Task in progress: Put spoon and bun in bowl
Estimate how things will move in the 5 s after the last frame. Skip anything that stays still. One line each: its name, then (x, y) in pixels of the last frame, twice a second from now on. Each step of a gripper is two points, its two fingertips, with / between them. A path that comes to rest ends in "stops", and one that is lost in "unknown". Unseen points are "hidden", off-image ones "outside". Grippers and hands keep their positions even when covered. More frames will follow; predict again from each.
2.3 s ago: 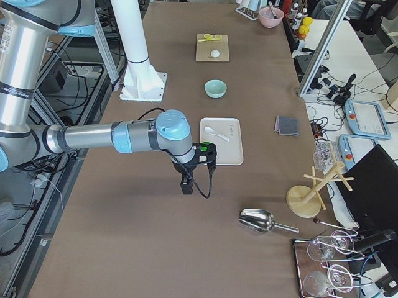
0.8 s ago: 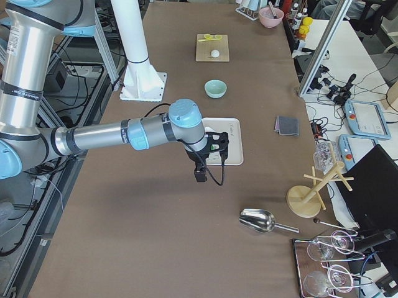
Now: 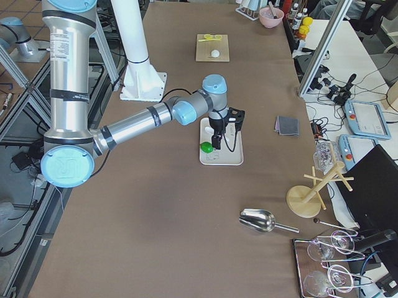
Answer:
white spoon: (216, 133) (216, 133) (216, 133) (216, 133) (216, 133) (216, 133) (218, 120) (221, 104) (223, 89) (220, 88) (218, 87)
robot's right gripper: (223, 133)/(218, 148) (227, 126)/(222, 137) (226, 131)/(222, 141) (224, 134)/(221, 141) (223, 135)/(220, 140) (222, 135)/(220, 139) (222, 126)/(221, 128) (225, 102)/(223, 103) (225, 91)/(223, 92) (222, 90)/(220, 92) (220, 88)/(218, 89)

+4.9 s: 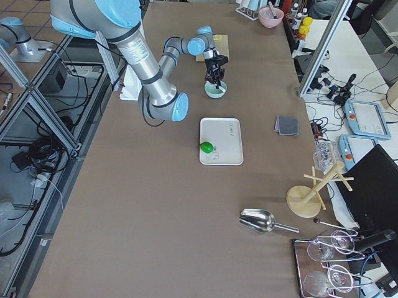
white bun: hidden hidden hidden hidden hidden (215, 53) (215, 53) (217, 57) (219, 61) (221, 65) (218, 75)
robot's left gripper: outside/(234, 1) outside/(234, 1) outside/(234, 3) (235, 12)/(231, 15) (226, 33)/(222, 36) (218, 46)/(214, 51) (216, 50)/(211, 56) (215, 53)/(211, 58) (216, 57)/(214, 59) (220, 65)/(219, 66) (218, 77)/(217, 78)
robot's right gripper: (219, 88)/(218, 89) (223, 87)/(217, 90) (233, 83)/(223, 91) (233, 93)/(227, 103) (228, 118)/(228, 133) (218, 152)/(220, 172) (214, 160)/(217, 181) stops

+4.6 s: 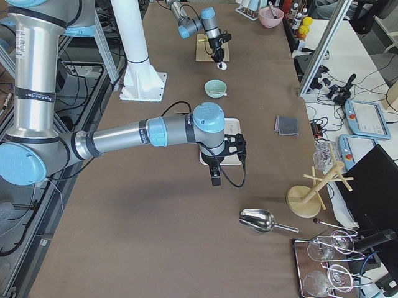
white bun: (222, 66) (217, 78) (217, 82) (216, 86) stops
robot's left gripper: (221, 67)/(220, 68) (217, 80)/(216, 80) (218, 83)/(213, 86) (218, 80)/(212, 86) (219, 78)/(212, 83) (230, 50)/(224, 56) (242, 13)/(236, 18) outside/(230, 2) outside outside outside
robot's right gripper: (214, 161)/(216, 182) (214, 162)/(216, 183) (213, 163)/(215, 184) (212, 164)/(214, 185) (212, 164)/(214, 186) (198, 175)/(198, 197) (185, 187)/(182, 209) stops

